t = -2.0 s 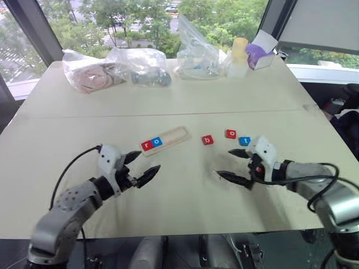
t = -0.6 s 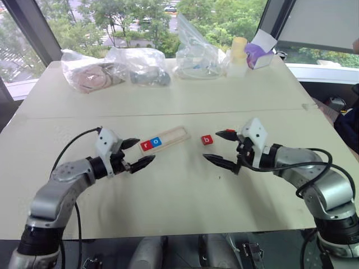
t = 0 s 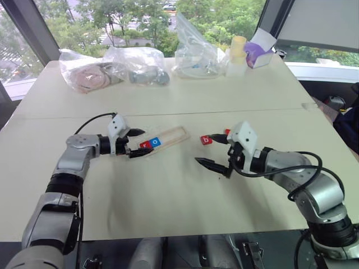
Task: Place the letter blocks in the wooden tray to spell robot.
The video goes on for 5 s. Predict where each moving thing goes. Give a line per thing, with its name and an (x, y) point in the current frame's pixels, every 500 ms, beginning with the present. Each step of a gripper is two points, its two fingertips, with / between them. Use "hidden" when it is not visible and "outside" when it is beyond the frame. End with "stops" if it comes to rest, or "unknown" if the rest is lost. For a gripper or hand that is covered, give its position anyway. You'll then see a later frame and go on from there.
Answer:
wooden tray: (165, 141) (165, 141) (165, 141) (174, 159) (184, 177) (184, 177) (174, 176) (176, 176) (177, 176) stops
red letter r block: (147, 146) (147, 146) (148, 144) (156, 161) (165, 177) (164, 177) (155, 174) (156, 174) (157, 173) stops
blue letter o block: (156, 142) (156, 142) (158, 141) (167, 159) (177, 175) (176, 175) (167, 174) (168, 174) (169, 174) stops
red letter b block: (207, 140) (207, 140) (207, 140) (207, 140) (207, 140) (207, 140) (196, 138) (198, 139) (208, 149) (223, 165) (232, 174)
red letter o block: (231, 134) (231, 134) (231, 134) (231, 134) (231, 134) hidden hidden (221, 131) (222, 131) (224, 132) (225, 132)
left gripper: (145, 132)/(154, 149) (146, 138)/(154, 155) (147, 138)/(155, 154) (157, 153)/(161, 172) (166, 168)/(168, 189) (166, 167)/(168, 192) (136, 163)/(142, 186) (137, 163)/(144, 186) (142, 159)/(150, 182) (149, 157)/(156, 180) (153, 156)/(159, 180)
right gripper: (208, 136)/(195, 158) (208, 137)/(194, 157) (208, 137)/(194, 157) (208, 135)/(194, 157) (208, 135)/(194, 157) (209, 132)/(194, 151) (202, 137)/(194, 143) (194, 136)/(187, 143) (204, 146)/(197, 152) (221, 162)/(210, 169) (237, 167)/(223, 176)

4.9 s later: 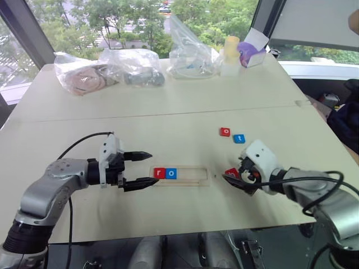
red letter b block: (232, 174) (230, 175) (228, 174) (203, 174) (183, 173) stops
red letter o block: (225, 132) (225, 132) (225, 132) (225, 132) (225, 132) (225, 132) (225, 132) (225, 132) (225, 132) (227, 137) (234, 150)
left gripper: (153, 156)/(159, 180) (153, 155)/(160, 179) (153, 155)/(161, 179) (153, 159)/(160, 184) (153, 162)/(159, 188) (153, 161)/(160, 187) (153, 161)/(160, 186) (154, 159)/(161, 185) (156, 159)/(163, 185) (157, 159)/(165, 184) (159, 159)/(167, 185)
right gripper: (238, 167)/(222, 175) (233, 168)/(227, 179) (228, 168)/(230, 181) (204, 167)/(204, 180) (185, 166)/(183, 180) (185, 161)/(182, 180) (184, 156)/(181, 179) (209, 120)/(198, 141) (216, 122)/(210, 136) (223, 128)/(218, 140) (232, 142)/(227, 153)

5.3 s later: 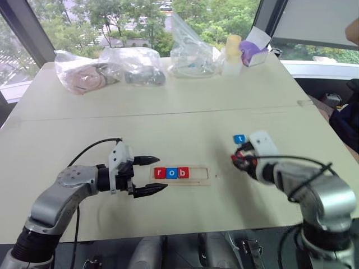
red letter o block: (237, 158) (238, 168) (237, 171) (230, 171) (218, 168) (205, 165) (196, 172) stops
right gripper: (237, 150)/(233, 161) (240, 157)/(237, 173) (240, 155)/(243, 180) (229, 155)/(232, 178) (217, 157)/(219, 175) (204, 159)/(205, 172) (195, 166)/(194, 178) (194, 165)/(193, 181) (193, 159)/(193, 183) (197, 152)/(196, 177) (211, 143)/(206, 165)

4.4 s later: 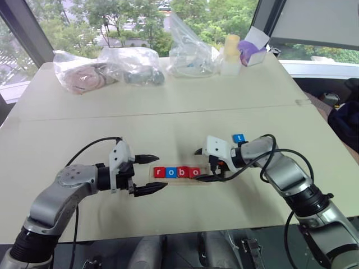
blue letter t block: (239, 138) (239, 138) (239, 138) (239, 138) (238, 138) (236, 139) (233, 145) (235, 171) (235, 172) (236, 174) (227, 172)
left gripper: (159, 158)/(168, 183) (160, 158)/(169, 183) (161, 158)/(169, 183) stops
right gripper: (194, 154)/(194, 179) (208, 144)/(204, 168) (222, 135)/(215, 156) (236, 133)/(227, 143) (236, 126)/(228, 140) (230, 124)/(223, 139) (231, 134)/(228, 146) (234, 164)/(229, 174) (234, 163)/(232, 177) (234, 163)/(235, 180) (227, 165)/(227, 178)

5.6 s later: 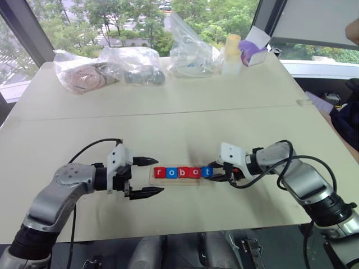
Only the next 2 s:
right gripper: (207, 166)/(205, 178) (204, 166)/(202, 179) (202, 166)/(200, 181) (200, 162)/(199, 182) (210, 152)/(208, 178)

